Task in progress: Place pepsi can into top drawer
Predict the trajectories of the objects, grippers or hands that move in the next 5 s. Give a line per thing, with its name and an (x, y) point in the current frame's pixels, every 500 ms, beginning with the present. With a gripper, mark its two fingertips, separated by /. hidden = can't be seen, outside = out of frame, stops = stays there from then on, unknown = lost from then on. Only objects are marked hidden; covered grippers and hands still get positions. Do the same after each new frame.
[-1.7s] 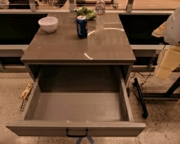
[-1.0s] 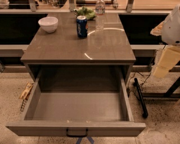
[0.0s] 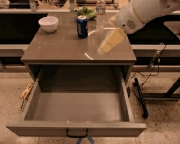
robot gripper: (100, 52)/(109, 21) (94, 49)/(105, 23) (88, 46)/(101, 25) (84, 43)/(98, 27) (82, 40)/(96, 26) (79, 38)/(93, 25) (73, 35)/(87, 24) (69, 32)/(82, 22) (72, 29)/(81, 22) (75, 27)/(81, 23) (77, 27)/(82, 22)

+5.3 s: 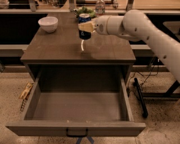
blue pepsi can: (85, 27) (88, 35) (90, 43) (90, 47) (89, 57) (88, 68) (86, 76) (79, 81) (72, 86) (68, 89) (65, 93)
robot gripper: (79, 26)/(84, 22) (81, 34)/(85, 29) (83, 42)/(87, 36) (83, 47)/(86, 41) (83, 57)/(86, 50) (82, 69)/(85, 61) (80, 78)/(83, 68) (73, 84)/(77, 73) (66, 89)/(69, 78) (63, 93)/(66, 82) (60, 97)/(63, 86)

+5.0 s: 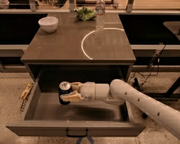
blue pepsi can: (65, 93) (65, 95) (63, 97) (61, 98) (58, 98) stops
robot gripper: (60, 97)/(63, 86) (60, 100)/(62, 87) (59, 102)/(61, 89) (57, 103)/(58, 90) (54, 104)/(56, 91) (53, 104)/(56, 88) (53, 109)/(61, 84) (58, 107)/(66, 81) (67, 105)/(74, 78) (76, 96)/(80, 80) (87, 85)/(87, 83)

